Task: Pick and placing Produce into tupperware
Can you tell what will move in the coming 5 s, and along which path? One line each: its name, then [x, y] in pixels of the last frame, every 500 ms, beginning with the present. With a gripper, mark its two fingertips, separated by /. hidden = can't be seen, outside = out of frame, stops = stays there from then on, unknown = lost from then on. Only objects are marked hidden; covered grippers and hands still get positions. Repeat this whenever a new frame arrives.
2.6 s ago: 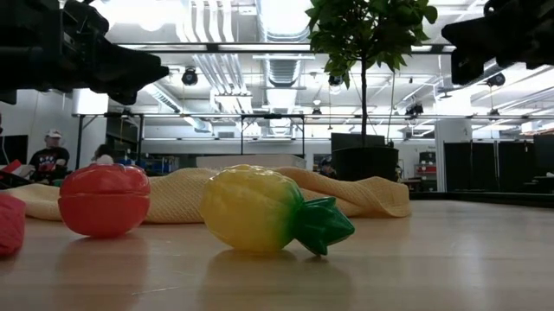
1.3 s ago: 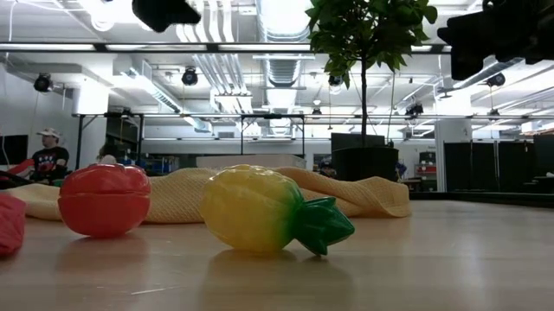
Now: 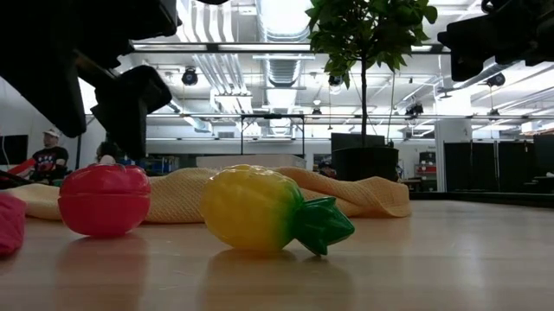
red toy tomato: [105, 200] [105, 200] [103, 200] [106, 200] [111, 198] [113, 194] [167, 140] [211, 104] [227, 113] [241, 120] hidden
robot's left gripper: [148, 150]/[97, 132] [149, 154]/[99, 139] [149, 190]/[97, 187] [144, 215]/[90, 221] [150, 213]/[101, 221] [149, 209]/[108, 215] [170, 154]/[135, 152] [237, 110]/[231, 115] [240, 112]/[243, 117] [242, 111]/[246, 117] [244, 140]/[246, 148]
robot's right gripper: [444, 33]/[437, 38] [444, 33]/[438, 38] [442, 38]/[435, 44] [442, 42]/[436, 46] [442, 42]/[436, 47] [442, 43]/[436, 48] [442, 43]/[437, 48] [442, 43]/[436, 48] [439, 45]/[433, 50] stops

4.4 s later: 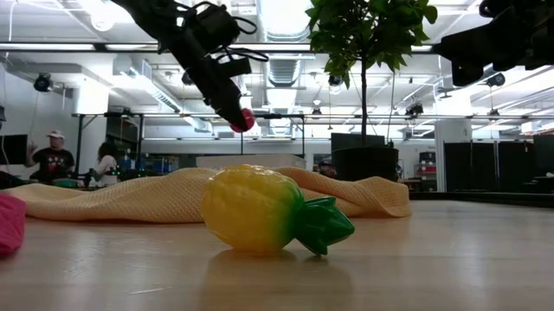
robot's left gripper: [241, 109]/[246, 114] [244, 138]/[247, 145] [239, 148]/[242, 159] [233, 128]/[234, 140] [256, 36]/[245, 37] [277, 58]/[238, 51] [282, 118]/[232, 97] [269, 158]/[243, 142] [257, 155]/[227, 131] [274, 155]/[262, 132] [274, 164]/[267, 147]
robot's right gripper: [439, 46]/[434, 50] [438, 47]/[432, 51] [438, 47]/[433, 51] [438, 47]/[433, 51] [438, 48]/[433, 52] [438, 47]/[433, 51] [438, 48]/[433, 52] [438, 52]/[434, 56] [439, 52]/[434, 57] [439, 52]/[433, 57] [440, 59]/[435, 63]

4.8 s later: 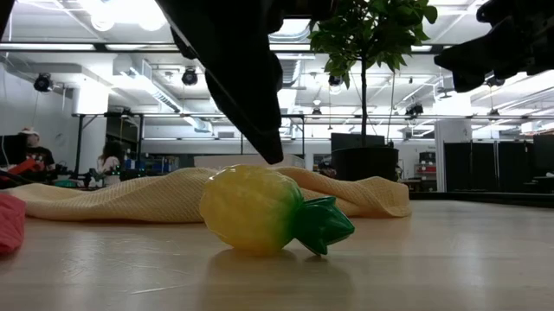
yellow toy pineapple: [272, 212] [272, 212] [269, 210] [268, 210] [268, 210] [270, 209] [274, 209] [283, 190] [294, 154] [281, 153] [267, 152]
robot's left gripper: [280, 154]/[274, 131] [268, 183]/[257, 176] [256, 210]/[239, 216] [267, 204]/[246, 210] [283, 196]/[237, 215] [284, 198]/[236, 217] [282, 198]/[245, 214] [280, 198]/[254, 209] [282, 135]/[268, 143] [271, 100]/[269, 106] [260, 115]/[261, 120]

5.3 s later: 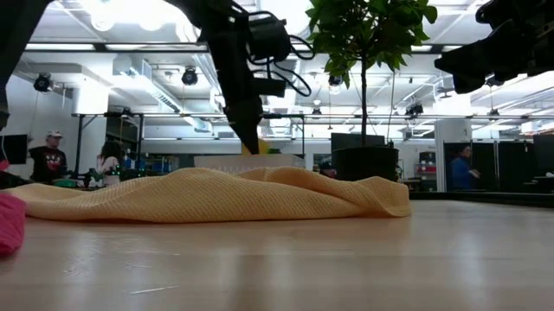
robot's left gripper: [255, 135]/[257, 140] [254, 140]/[257, 146] [260, 101]/[264, 103] outside [244, 0]/outside outside [147, 12]/[144, 5] [131, 32]/[131, 31] [131, 51]/[131, 51] [141, 76]/[141, 76] [144, 82]/[144, 82]
robot's right gripper: [440, 61]/[435, 65] [441, 62]/[435, 66] [440, 62]/[435, 66] [441, 65]/[436, 69] [441, 65]/[436, 69] [441, 65]/[436, 69] [441, 63]/[435, 67] [435, 68]/[431, 70] [432, 59]/[429, 62] [432, 58]/[429, 61] [439, 50]/[439, 50]

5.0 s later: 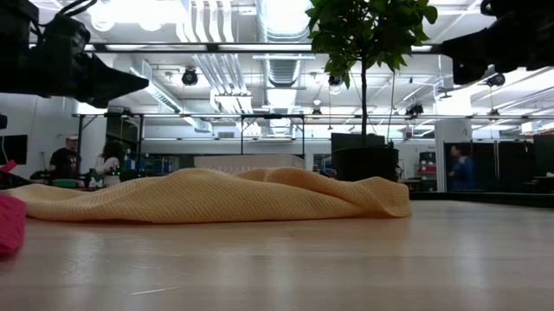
robot's right gripper: [439, 50]/[439, 50] [447, 62]/[447, 62] [443, 75]/[443, 75] [443, 75]/[443, 75] [439, 78]/[439, 78] stops

